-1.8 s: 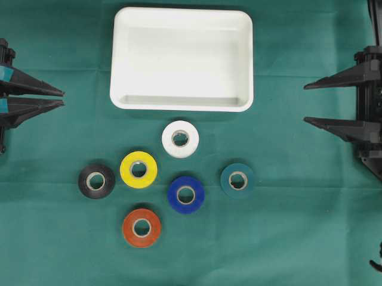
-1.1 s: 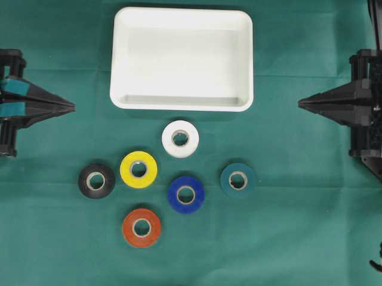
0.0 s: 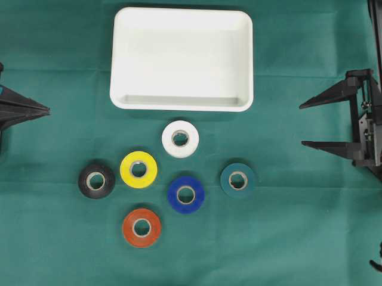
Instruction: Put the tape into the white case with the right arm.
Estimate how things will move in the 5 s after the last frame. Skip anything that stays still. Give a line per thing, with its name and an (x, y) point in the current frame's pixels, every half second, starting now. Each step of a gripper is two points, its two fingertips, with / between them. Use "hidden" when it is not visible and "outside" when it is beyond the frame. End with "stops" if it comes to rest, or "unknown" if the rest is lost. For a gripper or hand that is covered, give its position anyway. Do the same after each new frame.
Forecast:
right gripper: (299, 107)/(301, 143) (298, 122)/(303, 158) (296, 137)/(305, 172) (276, 143)/(285, 177) (243, 151)/(251, 185) (201, 161)/(209, 195) (193, 162)/(201, 198) (185, 163)/(194, 200) (181, 165)/(190, 200) (180, 167)/(189, 198) (181, 172)/(189, 194)

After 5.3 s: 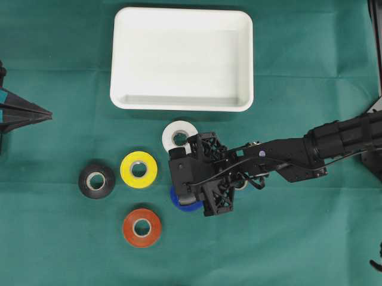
blue tape roll: (187, 193) (190, 191) (188, 170) (190, 100) (207, 54) (219, 39) (220, 41) stops
right gripper: (185, 178)/(189, 189) (190, 175)/(193, 187) (190, 154)/(191, 166) (196, 82)/(195, 94) (214, 36)/(210, 48) (226, 22)/(221, 34) (227, 20)/(222, 39) (238, 14)/(231, 43) (268, 25)/(259, 56) (291, 49)/(281, 80) (288, 84)/(285, 117)

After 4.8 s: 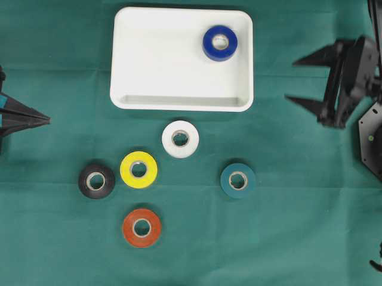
right gripper: (292, 64)/(285, 97) (283, 108)/(285, 141) (271, 123)/(277, 155) (250, 138)/(258, 170) (195, 157)/(204, 189) (150, 176)/(160, 208) (126, 192)/(139, 224) (124, 195)/(137, 226) (130, 201)/(140, 230) (133, 204)/(141, 229) (138, 211)/(142, 224)

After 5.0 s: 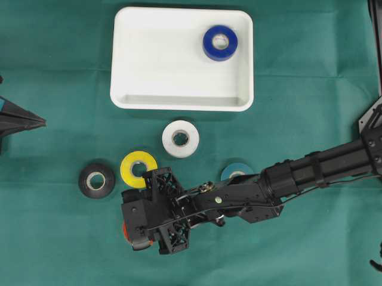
red tape roll: (141, 228) (144, 224) (141, 214) (144, 147) (165, 91) (179, 79) (182, 76) (184, 79) stops
right gripper: (138, 211)/(142, 224) (140, 207)/(144, 220) (139, 198)/(141, 211) (146, 130)/(146, 143) (170, 73)/(167, 86) (184, 62)/(181, 74) (188, 58)/(184, 71) (189, 53)/(183, 78) (217, 52)/(210, 83) (265, 65)/(256, 94) (292, 73)/(284, 102)

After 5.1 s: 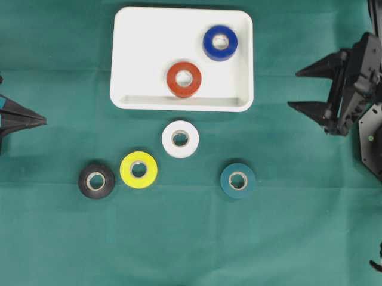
right gripper: (295, 74)/(288, 104) (298, 97)/(297, 128) (292, 116)/(295, 149) (249, 131)/(255, 164) (186, 147)/(193, 179) (141, 160)/(149, 192) (137, 159)/(144, 189) (135, 155)/(142, 180) (133, 156)/(138, 177) (130, 170)/(135, 188) (130, 171)/(134, 188)

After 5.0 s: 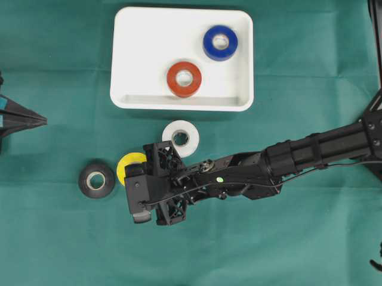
yellow tape roll: (135, 171) (138, 141) (140, 111) (144, 83) (146, 83) stops
right gripper: (130, 171)/(134, 188) (133, 141)/(136, 157) (136, 111)/(138, 127) (140, 85)/(141, 100) (143, 83)/(143, 102) (154, 81)/(153, 113) (206, 89)/(204, 122) (262, 96)/(261, 130) (290, 105)/(290, 139) (293, 116)/(295, 149) (295, 126)/(300, 159)

